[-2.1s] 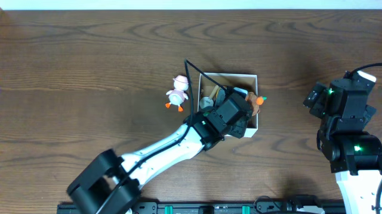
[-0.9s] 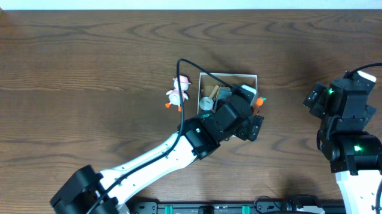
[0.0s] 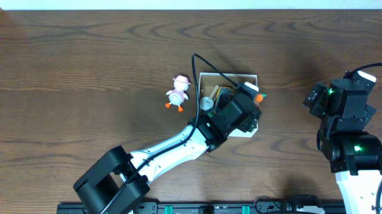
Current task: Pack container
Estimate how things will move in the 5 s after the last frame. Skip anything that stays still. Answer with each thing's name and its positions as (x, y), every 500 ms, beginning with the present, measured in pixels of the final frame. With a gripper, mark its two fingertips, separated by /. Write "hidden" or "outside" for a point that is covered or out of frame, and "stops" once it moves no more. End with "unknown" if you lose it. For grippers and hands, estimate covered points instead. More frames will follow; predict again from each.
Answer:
brown capybara plush: (245, 107) (243, 106) (238, 106) (232, 108) (228, 109) (235, 112) (235, 114) (232, 117) (230, 118) (228, 119) (228, 120)
robot's left gripper: (236, 98)/(258, 110) (242, 98)/(246, 101) (242, 97)/(245, 99) (228, 97)/(231, 99) (229, 105)/(231, 106) (238, 109)/(239, 110) (240, 112)/(241, 112) (234, 117)/(234, 117) (228, 116)/(228, 117) (224, 119)/(225, 119) (215, 110)/(235, 127)

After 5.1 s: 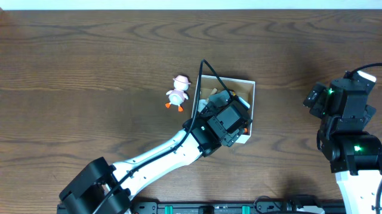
toy duck with pink hat: (178, 93) (178, 93) (178, 93) (177, 93) (177, 93) hidden (212, 86) (236, 95) (237, 101) (240, 103) (241, 104)
robot's left gripper: (216, 110)/(235, 127) (189, 83)/(215, 94) (155, 74)/(180, 76) (159, 87)/(181, 89) (171, 92)/(171, 92) (163, 78)/(164, 78) (212, 86)/(213, 86) (234, 90)/(235, 91) (230, 95)/(236, 96) (226, 93)/(240, 95) (169, 82)/(192, 84)

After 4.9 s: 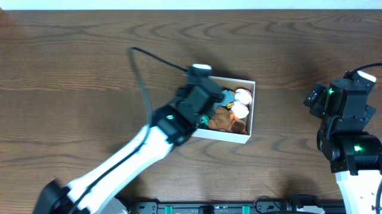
robot's left gripper: (189, 86)/(206, 88) (116, 79)/(149, 73) (113, 79)/(146, 73) (113, 79)/(146, 73) (113, 79)/(146, 73) (113, 79)/(146, 73) (113, 79)/(146, 73) (113, 79)/(146, 73) (113, 79)/(146, 73) (113, 79)/(146, 73) (89, 81)/(127, 69)
robot's right gripper: (322, 87)/(357, 104) (322, 87)/(357, 104) (322, 87)/(357, 104) (324, 87)/(358, 104) (364, 122)/outside (337, 148)/(371, 165) (299, 114)/(330, 121) (287, 117)/(317, 121) stops

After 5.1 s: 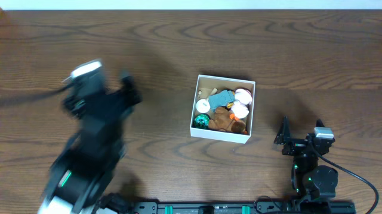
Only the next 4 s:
robot's left gripper: (77, 86)/(116, 71) (35, 168)/(71, 149) (72, 148)/(96, 129) (88, 126)/(117, 117) (92, 126)/(122, 119) stops

